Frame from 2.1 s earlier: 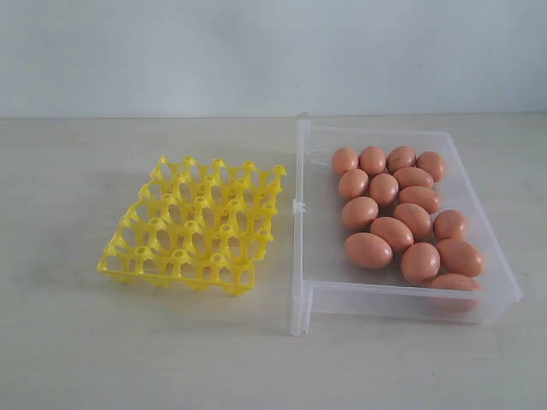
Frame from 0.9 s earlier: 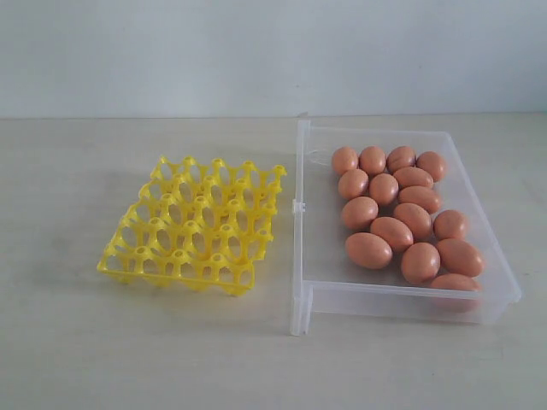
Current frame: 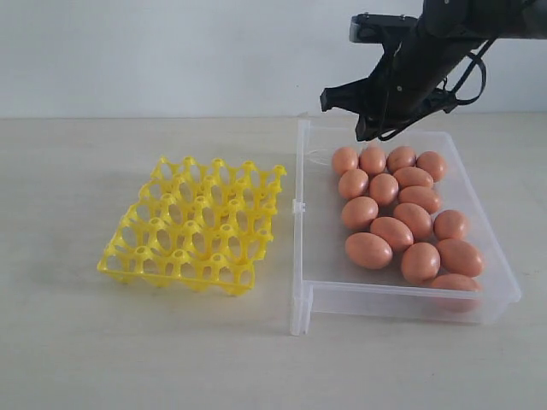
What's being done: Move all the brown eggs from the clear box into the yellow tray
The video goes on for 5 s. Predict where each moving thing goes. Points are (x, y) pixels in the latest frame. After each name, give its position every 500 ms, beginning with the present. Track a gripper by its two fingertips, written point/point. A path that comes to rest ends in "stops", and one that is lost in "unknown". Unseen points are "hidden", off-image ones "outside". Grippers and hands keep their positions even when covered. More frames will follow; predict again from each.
brown egg: (353, 184) (353, 184) (356, 186) (352, 164) (348, 142) (344, 120) hidden hidden hidden hidden hidden
brown egg: (384, 189) (384, 189) (399, 197) stops
brown egg: (420, 199) (420, 199) (433, 202) stops
robot's right gripper: (359, 136)/(362, 136) (335, 166)/(373, 166) (335, 188)/(372, 189) (344, 186)/(371, 184) (344, 182)/(370, 178) (317, 114)/(345, 109) (97, 89)/(127, 73) (170, 153)/(197, 139) (250, 71)/(274, 43) (191, 67)/(223, 46) outside

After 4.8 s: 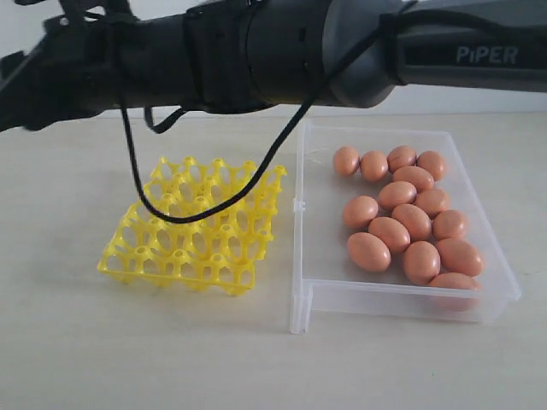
brown egg: hidden (177, 177) (168, 157) (160, 137) (158, 135) (163, 145) (165, 147) (165, 151) hidden hidden (168, 165)
robot's right gripper: outside/(21, 75) (137, 182)/(164, 155) (132, 55)/(167, 47) (139, 112)/(168, 104) (144, 137)/(171, 131) (147, 145)/(173, 138) (151, 147)/(178, 140) (153, 152)/(179, 144) (152, 156)/(184, 147) (152, 122)/(182, 115) (198, 211)/(198, 211)

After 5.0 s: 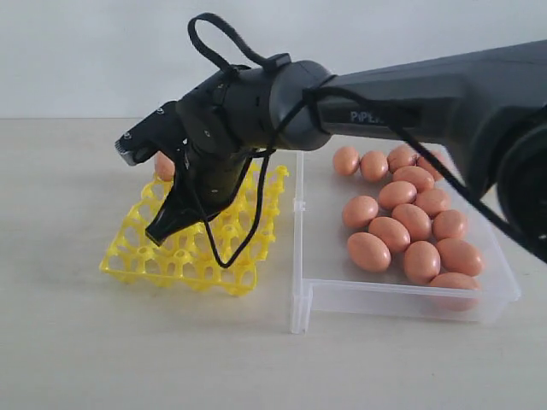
brown egg: (373, 166) (373, 166) (373, 166) (373, 166) (373, 166) (376, 166) (378, 167) (379, 123) (324, 133) (215, 121) hidden
brown egg: (345, 161) hidden (345, 161) (345, 161) (345, 160) (341, 159) (334, 156) (343, 154) (336, 160) (352, 159) (365, 160)
robot's right gripper: (198, 211)/(198, 211) (305, 192)/(305, 192) (402, 159)/(402, 159) (380, 152)/(380, 152) (349, 147)/(381, 141) (359, 162)/(391, 156) (357, 168)/(384, 162) (357, 122)/(386, 115) (309, 121)/(337, 118) (198, 133)/(224, 117) (308, 106)/(337, 83)

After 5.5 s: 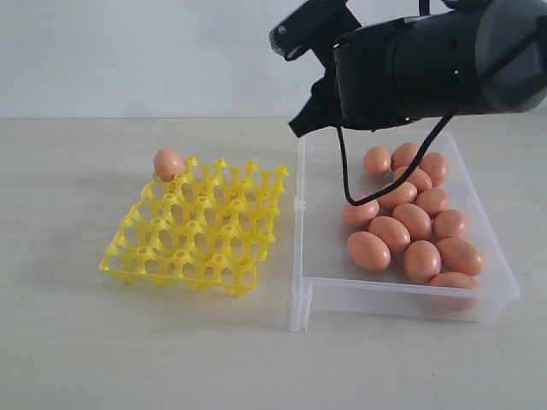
brown egg: hidden (171, 136) hidden (191, 101) (180, 113) (190, 134) (196, 149) (196, 159) (196, 167) stops
robot's right gripper: (335, 95)/(367, 71) (129, 121)/(167, 108) (218, 99)/(254, 85) (179, 98)/(214, 90) (146, 108)/(178, 103) (182, 132)/(211, 132) (179, 148)/(207, 148) (173, 152)/(206, 150) (162, 120)/(199, 119) (197, 223)/(197, 223) (274, 209)/(274, 209)

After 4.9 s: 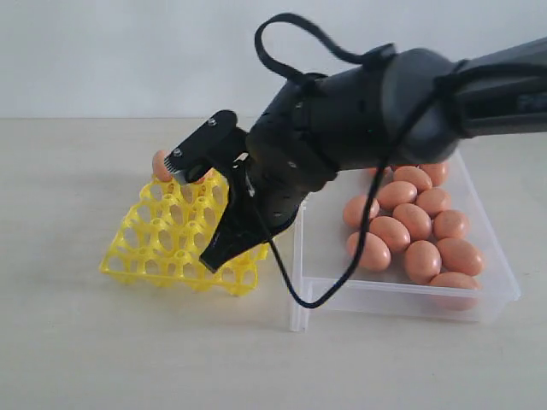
brown egg: (389, 234) (389, 234) (389, 234) (394, 232) (398, 230) (397, 229) (395, 227) (394, 225) hidden (296, 104) (260, 107)
brown egg: (397, 195) (397, 195) (397, 195) (393, 194) (389, 193) (386, 191) (383, 189) (381, 188) (382, 186) stops
brown egg: (360, 212) (360, 212) (360, 212) (360, 212) (360, 212) (358, 211) (357, 211) (356, 210) (345, 208) (359, 204) hidden
brown egg: (368, 252) (368, 252) (368, 252) (371, 249) (373, 247) (373, 247) (372, 246) (373, 245) (386, 235) (395, 230) hidden
brown egg: (411, 221) (411, 221) (411, 221) (415, 219) (419, 218) hidden hidden hidden (415, 203) (415, 203) hidden
robot's right gripper: (253, 227)/(253, 227) (400, 176)/(400, 176) (405, 198)/(409, 195) (381, 228)/(412, 204) (382, 228)/(408, 200) (386, 232)/(406, 210) (381, 237)/(402, 217) (378, 235)/(398, 216) (367, 183)/(394, 169) (329, 138)/(360, 128) (231, 103)/(264, 93)

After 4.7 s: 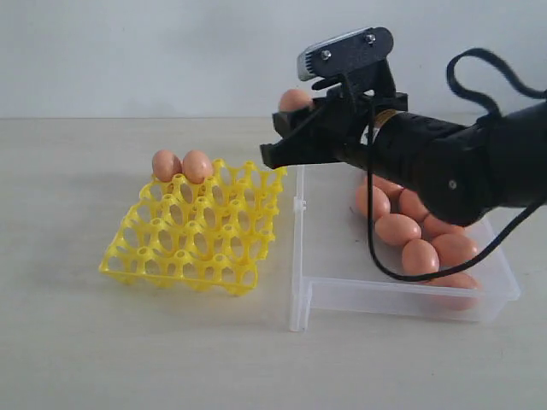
brown egg: (296, 104) (237, 109) (215, 124) (223, 134) (227, 146) (229, 155) (229, 157) hidden (232, 168) hidden (232, 168)
brown egg: (397, 230) hidden (402, 226) (402, 225) (407, 225) stops
robot's right gripper: (277, 122)/(310, 108) (217, 123)/(247, 113) (200, 132)/(227, 127) (209, 141)/(236, 140) (214, 152)/(241, 150) (216, 162)/(242, 160) (216, 161)/(243, 160) (215, 160)/(244, 160) (210, 133)/(241, 134) (191, 176)/(191, 176) (285, 198)/(285, 198)

